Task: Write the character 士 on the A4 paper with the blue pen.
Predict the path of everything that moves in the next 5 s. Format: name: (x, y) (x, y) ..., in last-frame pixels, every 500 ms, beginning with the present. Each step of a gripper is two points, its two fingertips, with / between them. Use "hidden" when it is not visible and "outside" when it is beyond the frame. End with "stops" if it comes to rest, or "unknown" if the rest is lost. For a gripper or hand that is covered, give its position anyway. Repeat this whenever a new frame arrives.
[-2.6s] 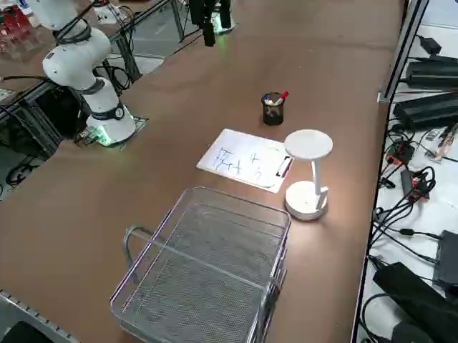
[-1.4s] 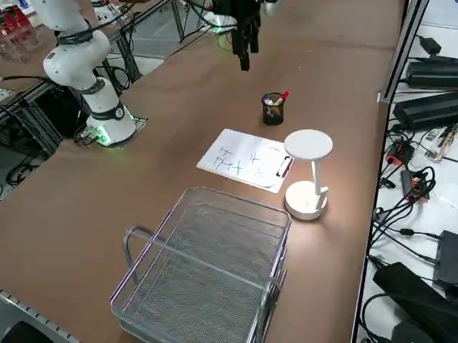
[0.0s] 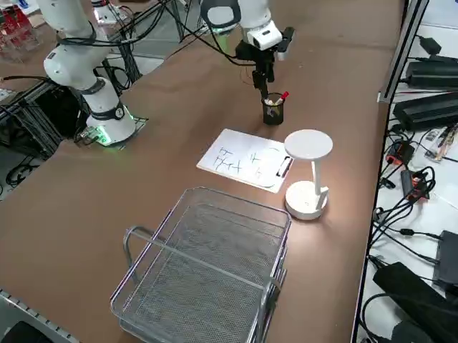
gripper: (265, 98)/(271, 82) (268, 104)/(274, 89) (268, 107)/(274, 92) (267, 107)/(273, 93) (265, 108)/(270, 96) (264, 109)/(269, 97) stops

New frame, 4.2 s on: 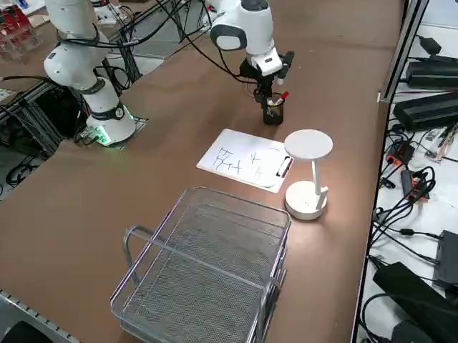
blue pen with white barrel: (271, 107) (271, 107) (271, 107) (271, 107) (271, 107) (272, 107) (272, 107) (272, 107) (271, 105) (268, 100) (266, 95)
gripper: (265, 108)/(269, 98) (265, 108)/(269, 99) (265, 107)/(268, 101) (266, 107)/(269, 100) (265, 107)/(268, 101) (265, 108)/(268, 102) (266, 106)/(268, 102) (267, 106)/(269, 102) (266, 105)/(268, 101) (265, 98)/(267, 94) (260, 92)/(262, 88)

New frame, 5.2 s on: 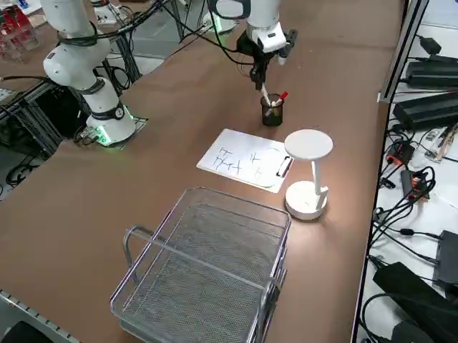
blue pen with white barrel: (265, 93) (259, 93) (253, 93) (246, 102) (239, 115) (234, 120) (232, 120) (230, 119) (228, 119) stops
gripper: (259, 88)/(261, 84) (253, 87)/(255, 83) (248, 87)/(250, 83) (243, 99)/(244, 95) (236, 113)/(236, 109) (227, 119)/(228, 116) (226, 115)/(226, 112) (226, 114)/(226, 111) (226, 113)/(227, 110) (225, 114)/(227, 111) (221, 117)/(224, 114)

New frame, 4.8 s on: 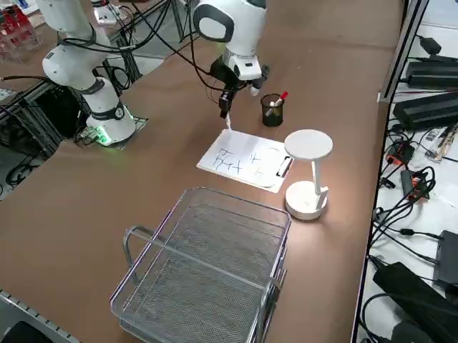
blue pen with white barrel: (227, 119) (226, 122) (226, 124) (225, 126) (225, 128) (226, 128) (226, 129) (227, 130) (228, 128) (230, 126) (231, 124)
gripper: (224, 116)/(226, 112) (221, 118)/(223, 115) (221, 120)/(224, 117) (222, 122)/(224, 119) (221, 123)/(224, 120) (221, 124)/(224, 121) (222, 125)/(225, 122) (223, 125)/(226, 122) (224, 123)/(227, 120) (225, 122)/(228, 119) (226, 119)/(229, 116)

